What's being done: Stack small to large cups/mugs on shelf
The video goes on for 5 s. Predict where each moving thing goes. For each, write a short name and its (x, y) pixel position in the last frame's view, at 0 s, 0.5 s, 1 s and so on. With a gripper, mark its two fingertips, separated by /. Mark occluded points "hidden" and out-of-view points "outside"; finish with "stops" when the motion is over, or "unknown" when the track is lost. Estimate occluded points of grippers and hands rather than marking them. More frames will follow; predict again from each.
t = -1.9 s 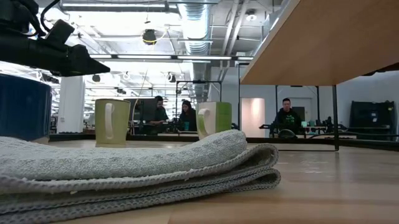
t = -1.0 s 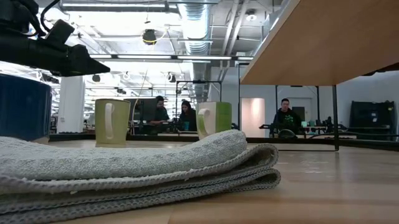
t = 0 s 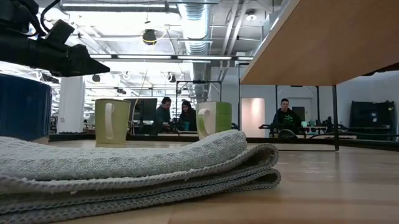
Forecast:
robot's left gripper: (101, 73)/(109, 72) (101, 74)/(109, 71) (104, 76)/(111, 67) (102, 72)/(114, 68) (100, 79)/(114, 84) (99, 73)/(102, 75) (42, 55)/(15, 45) outside outside outside outside

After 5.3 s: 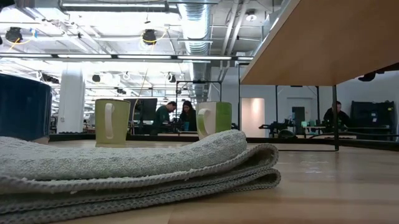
dark blue mug with beige base: (17, 110) (17, 110) (17, 110) (17, 110) (17, 110) (17, 110) (27, 109) (37, 109) (43, 109) (69, 98) (127, 62)
robot's left gripper: outside outside outside outside outside outside outside outside outside (31, 95)/(25, 95) (101, 49)/(99, 48)

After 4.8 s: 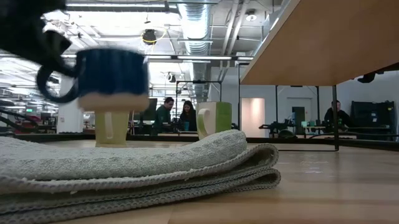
dark blue mug with beige base: (106, 80) (158, 43) (206, 38) (243, 25) (276, 19) (288, 23) (292, 35) stops
robot's left gripper: (75, 73)/(73, 72) (129, 39)/(127, 38) (179, 32)/(178, 32) (211, 15)/(210, 13) (242, 13)/(241, 11) (256, 13)/(256, 12) (263, 29)/(263, 28) (264, 28)/(266, 22) (263, 30)/(265, 25) (260, 34)/(261, 30) (261, 20)/(262, 15)
robot's right gripper: (319, 70)/(329, 75) (319, 72)/(329, 77) (318, 77)/(329, 81) (318, 77)/(329, 81) (318, 77)/(329, 81) (318, 79)/(329, 83) stops

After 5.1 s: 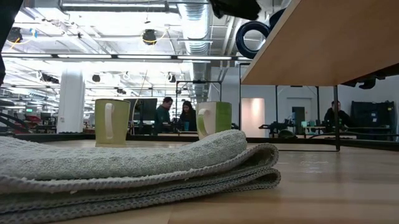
robot's left gripper: (256, 16)/(258, 11) (222, 14)/(221, 11) outside (161, 11)/(166, 9) (168, 39)/(174, 35) (183, 71)/(191, 69) (191, 92)/(200, 91) (192, 93)/(201, 92) (190, 94)/(204, 94) (190, 98)/(205, 96) (191, 104)/(206, 99)

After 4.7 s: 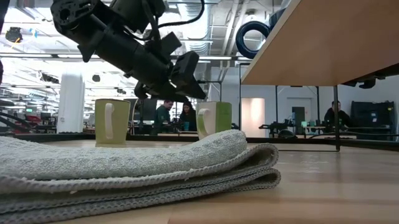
green and white mug: (214, 122) (214, 122) (214, 122) (216, 122) (218, 122) (219, 122) (220, 122) (221, 122) (223, 122) (222, 121) (219, 121)
robot's left gripper: (189, 100)/(204, 98) (192, 104)/(206, 100) (194, 105)/(206, 102) (205, 110)/(218, 109) (205, 110)/(219, 110) (198, 115)/(213, 117) (204, 119)/(212, 120) (208, 120)/(211, 121) (210, 121)/(213, 121) (211, 123)/(214, 122) (214, 125)/(216, 125)

